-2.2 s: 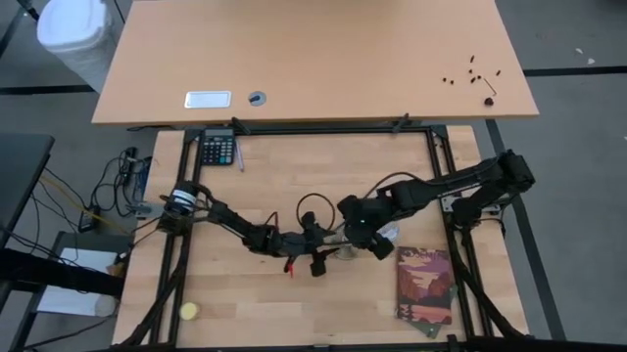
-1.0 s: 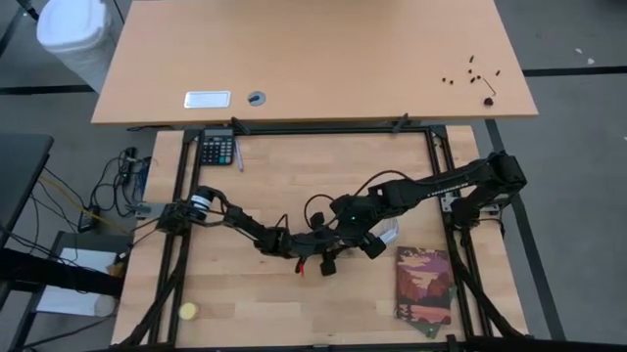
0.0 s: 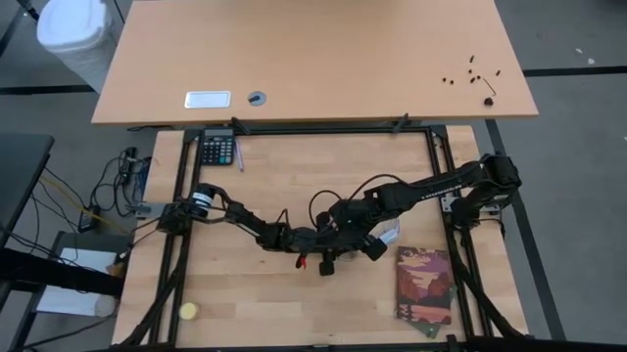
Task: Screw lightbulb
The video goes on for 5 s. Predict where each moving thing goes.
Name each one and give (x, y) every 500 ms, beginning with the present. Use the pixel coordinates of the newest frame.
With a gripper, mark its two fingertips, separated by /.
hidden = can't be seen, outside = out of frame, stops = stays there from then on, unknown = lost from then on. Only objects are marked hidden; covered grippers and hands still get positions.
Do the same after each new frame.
robot's right gripper: (350, 250)/(338, 237) (347, 246)/(340, 230) (344, 245)/(344, 228) (341, 241)/(348, 226) (341, 248)/(347, 228) (349, 247)/(353, 223) (355, 246)/(346, 221) (358, 245)/(349, 221) (353, 248)/(342, 224) (347, 251)/(337, 227) (345, 250)/(335, 228)

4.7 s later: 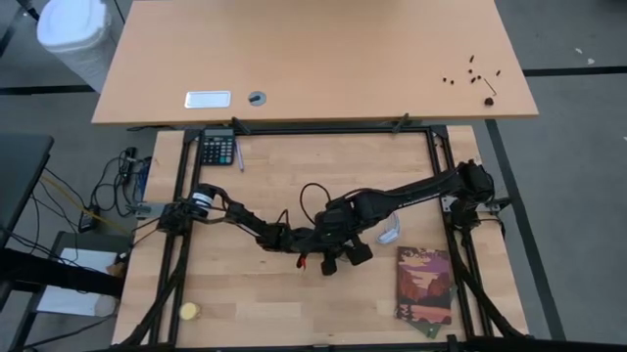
robot's right gripper: (346, 251)/(336, 227) (344, 248)/(335, 230) (345, 244)/(337, 227) (351, 244)/(344, 227) (355, 245)/(343, 231) (353, 246)/(343, 231) (354, 248)/(344, 234) stops

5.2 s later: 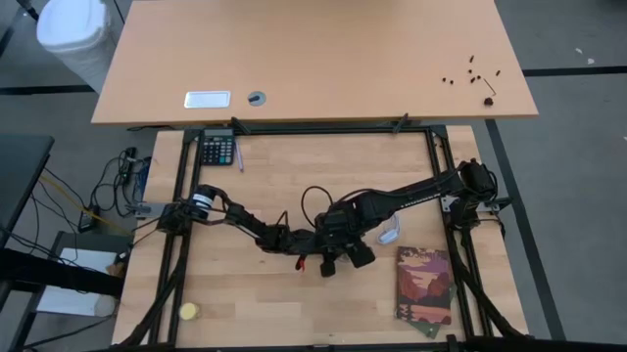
robot's left gripper: (350, 238)/(352, 250) (350, 237)/(352, 249) (349, 234)/(351, 246) (350, 233)/(352, 245) (350, 234)/(352, 246) (349, 234)/(351, 246) (349, 238)/(351, 250) (350, 244)/(350, 256) (351, 246)/(351, 258) stops
robot's right gripper: (347, 250)/(340, 234) (344, 244)/(346, 227) (339, 241)/(348, 226) (337, 241)/(344, 221) (338, 239)/(345, 218) (354, 238)/(355, 215) (367, 240)/(358, 217) (371, 242)/(361, 220) (364, 249)/(352, 228) (361, 254)/(347, 235) (357, 258)/(343, 239)

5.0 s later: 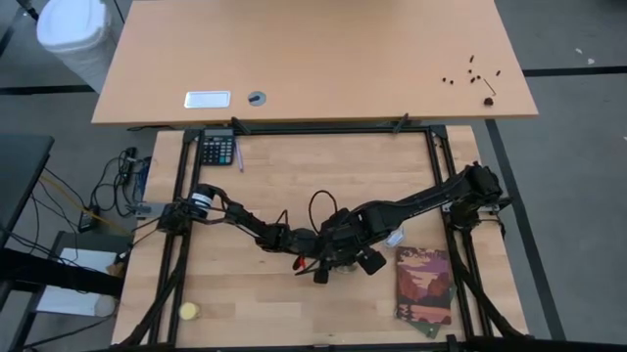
robot's left gripper: (351, 251)/(350, 263) (351, 251)/(350, 263) (351, 251)/(350, 263) (351, 246)/(351, 258) (351, 243)/(352, 255) stops
robot's right gripper: (357, 258)/(343, 239) (353, 261)/(340, 245) (351, 261)/(341, 247) (347, 260)/(341, 242) (345, 254)/(348, 236) (340, 248)/(350, 234) (339, 249)/(350, 234) (339, 250)/(350, 228) (336, 246)/(345, 221) (365, 247)/(368, 219) (380, 256)/(375, 228)

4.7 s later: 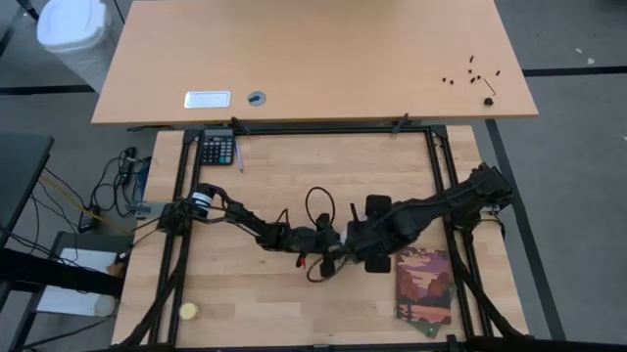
robot's left gripper: (350, 239)/(352, 251) (351, 243)/(351, 255) (351, 248)/(350, 261) (351, 253)/(349, 265) (350, 256)/(348, 267) (350, 256)/(348, 268) (350, 256)/(348, 268) (351, 249)/(350, 261) (350, 242)/(352, 254) stops
robot's right gripper: (369, 250)/(369, 221) (380, 259)/(373, 232) (372, 250)/(361, 227) (363, 259)/(346, 239) (358, 265)/(339, 246) (352, 270)/(335, 252) (349, 266)/(337, 253) (347, 262)/(339, 246) (341, 250)/(343, 233) stops

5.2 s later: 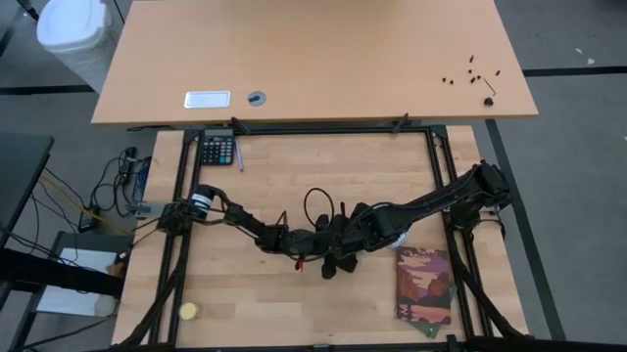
round metal lamp socket: (348, 256) (348, 257) (346, 260) (344, 267) stops
robot's left gripper: (351, 240)/(353, 251) (350, 240)/(353, 252) (351, 248)/(351, 260) (351, 255)/(349, 267) stops
robot's right gripper: (338, 249)/(347, 229) (342, 247)/(350, 221) (364, 249)/(358, 222) (367, 253)/(348, 236) (361, 263)/(339, 249) (356, 266)/(334, 253) (359, 262)/(344, 250) (358, 264)/(340, 248) (356, 266)/(335, 253) (352, 266)/(334, 255) (351, 266)/(335, 254)

